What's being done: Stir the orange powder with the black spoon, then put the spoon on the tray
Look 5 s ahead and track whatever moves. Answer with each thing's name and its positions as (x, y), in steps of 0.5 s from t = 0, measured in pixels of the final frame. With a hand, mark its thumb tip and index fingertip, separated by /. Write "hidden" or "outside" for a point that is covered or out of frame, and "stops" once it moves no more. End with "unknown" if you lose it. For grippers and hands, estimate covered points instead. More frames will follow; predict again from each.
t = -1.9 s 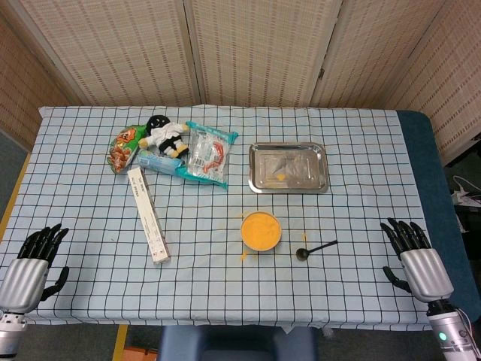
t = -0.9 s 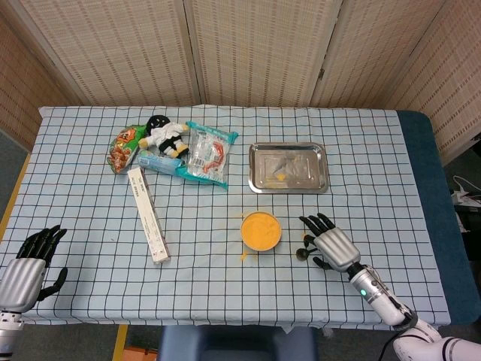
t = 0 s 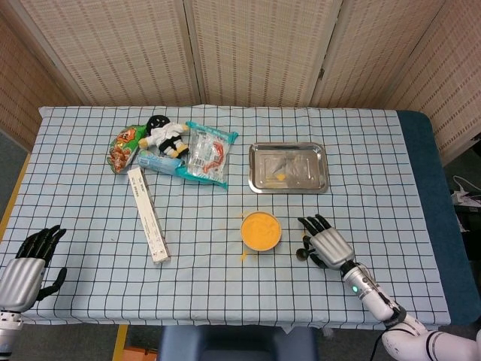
black spoon: (315, 250) (315, 250) (316, 250) (316, 248) (303, 228) (276, 223) (266, 226) stops
right robot hand: (310, 254)/(307, 248) (310, 253)/(308, 250) (310, 250)/(308, 247) (310, 250)/(310, 246) (298, 232)/(297, 227) (272, 225)/(270, 222) (263, 227)/(258, 219) (274, 216)/(270, 207) (278, 210)/(274, 200) (280, 209)/(276, 202) (280, 210)/(277, 203)

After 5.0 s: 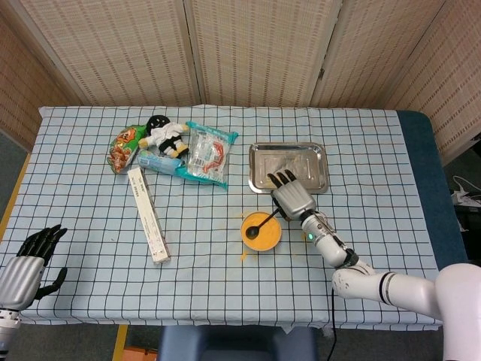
black spoon: (263, 223) (264, 223) (263, 223) (265, 224) (265, 224) (264, 224) (263, 222) (262, 220) (262, 214) (264, 213) (267, 220)
right robot hand: (280, 210)/(277, 203) (280, 210)/(277, 203) (280, 211)/(277, 205) (281, 211)/(278, 205) (282, 211)/(279, 205) (282, 211)/(279, 205) (280, 211)/(277, 205) (280, 210)/(277, 203) (280, 203)/(273, 192) (280, 202)/(273, 189) (281, 210)/(274, 197)

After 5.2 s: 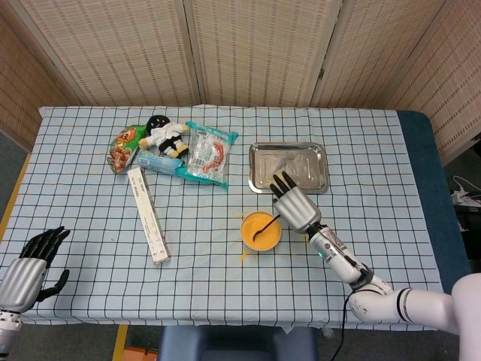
black spoon: (268, 225) (265, 218) (261, 212) (263, 219) (268, 224) (272, 225) (272, 226) (267, 220) (271, 221) (275, 224) (268, 220)
right robot hand: (282, 215)/(274, 202) (279, 208)/(272, 194) (274, 203)/(267, 190) (276, 210)/(270, 197) (282, 214)/(275, 201) (285, 214)/(278, 201) (282, 215)/(276, 202) (277, 209)/(272, 196) (283, 211)/(278, 198) (285, 215)/(279, 202) (275, 211)/(269, 198)

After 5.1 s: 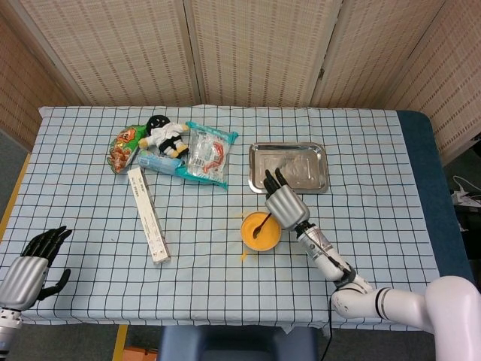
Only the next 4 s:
black spoon: (267, 219) (265, 211) (265, 213) (267, 218) (275, 220) (272, 204) (273, 189) (275, 175) (274, 173)
right robot hand: (273, 211)/(268, 197) (277, 202)/(271, 189) (277, 204)/(272, 191) (277, 210)/(272, 197) (288, 210)/(282, 198) (288, 195)/(284, 183) (289, 183)/(287, 171) (292, 172)/(290, 160) (304, 195)/(295, 153)

